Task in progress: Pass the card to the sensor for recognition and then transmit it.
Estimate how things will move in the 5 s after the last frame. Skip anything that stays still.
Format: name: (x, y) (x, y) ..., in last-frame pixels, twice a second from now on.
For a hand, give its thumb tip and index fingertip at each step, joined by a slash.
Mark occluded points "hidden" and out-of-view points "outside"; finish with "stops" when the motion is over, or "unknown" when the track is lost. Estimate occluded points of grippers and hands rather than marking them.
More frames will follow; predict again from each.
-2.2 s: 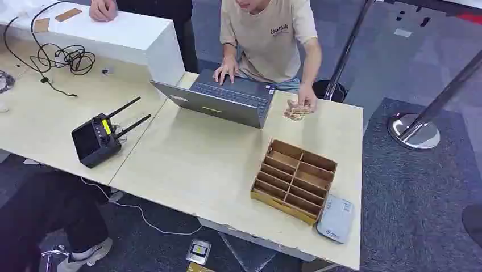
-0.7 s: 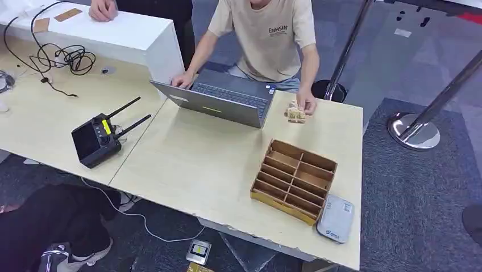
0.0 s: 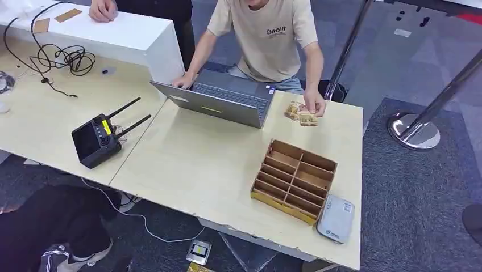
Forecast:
gold printed card: (307, 118) (315, 115) (325, 117) (330, 110) (333, 100) (324, 101) (301, 115) (291, 138) (298, 146) (307, 143) (318, 142)
white handheld controller: hidden hidden hidden hidden hidden (9, 239) (27, 244) (36, 248) (34, 249) (23, 251) (15, 252)
right robot hand: outside outside outside outside (416, 102)/(463, 46) (340, 120)/(378, 61) (293, 150)/(281, 111) (293, 165)/(274, 133) (302, 160)/(289, 131) (306, 153)/(298, 137) (314, 149)/(313, 140)
seated person's right hand (as seen in image): (311, 112)/(318, 115) (313, 109)/(321, 112) (322, 112)/(331, 114) (326, 107)/(334, 108) (327, 97)/(336, 98) (321, 96)/(331, 98) (301, 106)/(310, 110) (294, 121)/(302, 127) (303, 126)/(311, 131) (307, 131)/(316, 135) (299, 119)/(312, 128)
operator's hand, lower left: outside outside outside outside outside (9, 225)/(20, 238) (32, 229)/(37, 243) (43, 236)/(46, 250) (42, 240)/(45, 253) (32, 243)/(36, 256) (24, 246)/(29, 258)
bystander's hand, upper left: (112, 11)/(110, 19) (108, 2)/(102, 8) outside outside outside outside outside outside outside outside outside

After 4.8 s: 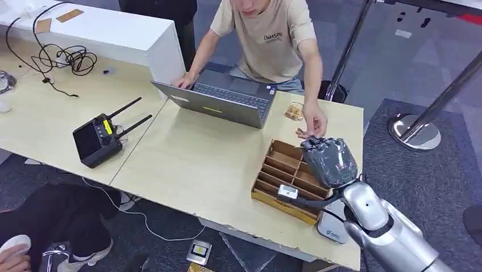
gold printed card: (312, 141) (326, 144) (363, 162) (382, 177) (382, 196) (372, 211) (355, 216) (339, 215) (339, 213) (343, 217) (343, 216)
right robot hand: (307, 150)/(303, 143) (325, 147)/(328, 136) (366, 163)/(374, 150) (385, 179)/(394, 165) (384, 197)/(392, 183) (373, 211)/(382, 197) (356, 214)/(366, 199) (340, 215)/(349, 199) stops
seated person's right hand (as seen in image): (310, 134)/(318, 137) (284, 97)/(304, 115) (288, 109)/(292, 118) stops

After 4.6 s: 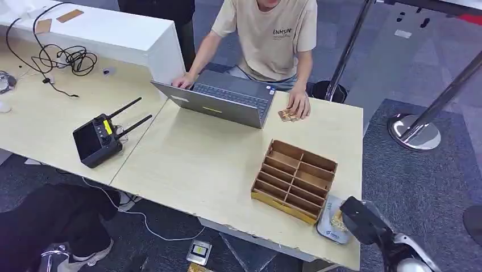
gold printed card: (344, 218) (342, 215) (341, 212) (347, 187) (361, 146) (360, 86) (337, 58) (322, 64) (307, 84) (299, 99) (298, 109)
white handheld controller: hidden hidden hidden hidden hidden (41, 177) (57, 186) (68, 196) (52, 200) hidden hidden
right robot hand: (344, 216)/(352, 201) (342, 214)/(347, 200) (340, 212)/(343, 199) (348, 186)/(354, 173) (364, 146)/(373, 133) (361, 90)/(371, 76) (333, 63)/(338, 50) (319, 69)/(317, 58) (316, 89)/(318, 60) (336, 91)/(345, 51) (371, 79)/(386, 40)
seated person's right hand (as seen in image): (288, 108)/(291, 116) (288, 108)/(291, 116) (288, 108)/(291, 116) (288, 108)/(291, 115) (293, 102)/(295, 112) (318, 98)/(301, 109) (325, 92)/(298, 99) (315, 77)/(302, 92) (307, 83)/(300, 95) (304, 96)/(299, 102) (304, 104)/(308, 108)
operator's hand, lower left: outside outside outside outside outside (42, 165)/(54, 177) (61, 174)/(69, 187) (75, 183)/(80, 197) (58, 188)/(66, 203) outside outside

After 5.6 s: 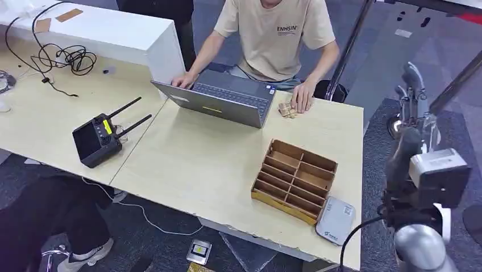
gold printed card: (289, 108) (291, 98) (300, 70) (304, 106) (307, 176) (305, 195) (308, 191) stops
right robot hand: (410, 132)/(407, 65) (420, 165)/(423, 84) (430, 182)/(420, 96) (448, 190)/(418, 97) (430, 185)/(410, 94) (391, 176)/(394, 96) (346, 177)/(369, 117) (326, 187)/(352, 137) (310, 189)/(333, 143) (294, 191)/(314, 149) (291, 196)/(307, 157)
seated person's left hand (as seen in image): (185, 88)/(173, 86) (185, 88)/(173, 86) (255, 65)/(253, 68) (297, 104)/(302, 107) (299, 168)/(306, 174) (296, 187)/(302, 197) (291, 164)/(299, 175) (273, 131)/(279, 138) (239, 108)/(241, 114) (205, 86)/(202, 90) (192, 76)/(187, 79)
seated person's right hand (as seen in image): (293, 104)/(299, 111) (298, 98)/(300, 105) (302, 72)/(292, 80) (312, 86)/(309, 98) (323, 113)/(331, 127) stops

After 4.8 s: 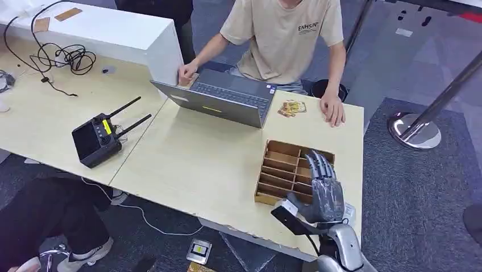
gold printed card: (309, 189) (309, 189) (309, 187) (309, 184) (310, 183) (310, 140) (310, 108) (312, 86) (320, 37) (320, 36) (318, 57)
brown divider strip: (297, 175) (297, 175) (297, 174) (297, 176) (299, 179) (297, 137) (294, 104) (292, 81) (302, 35) (313, 38) (314, 58)
white handheld controller: (29, 267) (28, 268) (25, 265) (17, 258) (8, 246) hidden hidden (13, 182) (40, 151) (60, 153) (65, 156)
right robot hand: (289, 195)/(307, 155) (293, 197)/(306, 160) (296, 192)/(303, 168) (299, 188)/(305, 172) (300, 183)/(307, 175) (307, 140)/(312, 131) (311, 109)/(318, 97) (311, 87)/(318, 73) (315, 39)/(318, 24) (314, 43)/(314, 27) (316, 62)/(310, 48)
seated person's right hand (as seen in image): (324, 112)/(332, 126) (323, 112)/(331, 126) (323, 112)/(331, 126) (323, 112)/(331, 126) (323, 112)/(331, 126) (323, 111)/(331, 126) (322, 111)/(331, 125) (325, 106)/(329, 118) (334, 89)/(317, 98) (321, 71)/(302, 83) (309, 51)/(296, 67)
operator's hand, lower left: (15, 268)/(35, 270) outside (14, 266)/(32, 269) (17, 255)/(29, 263) (14, 240)/(22, 252) outside (4, 199)/(3, 212) (12, 165)/(23, 177) (43, 138)/(53, 151) (62, 138)/(71, 151) (66, 142)/(75, 154)

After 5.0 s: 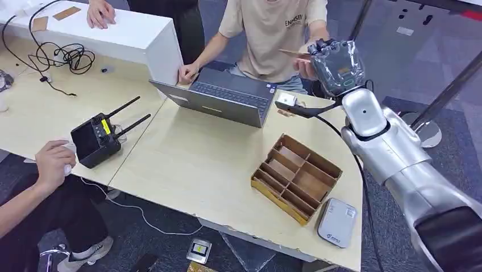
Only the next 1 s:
gold printed card: (318, 57) (316, 61) (316, 81)
brown divider strip: (314, 58) (316, 62) (324, 83)
white handheld controller: (65, 156) (63, 160) (36, 174)
right robot hand: (316, 62)/(310, 48) (315, 67)/(309, 52) (306, 85)/(309, 34)
seated person's right hand (as seen in image): (309, 51)/(296, 67) (305, 54)/(297, 69) (308, 77)/(300, 83)
operator's hand, lower left: (66, 142)/(75, 154) (63, 144)/(72, 159) (38, 162)/(52, 177)

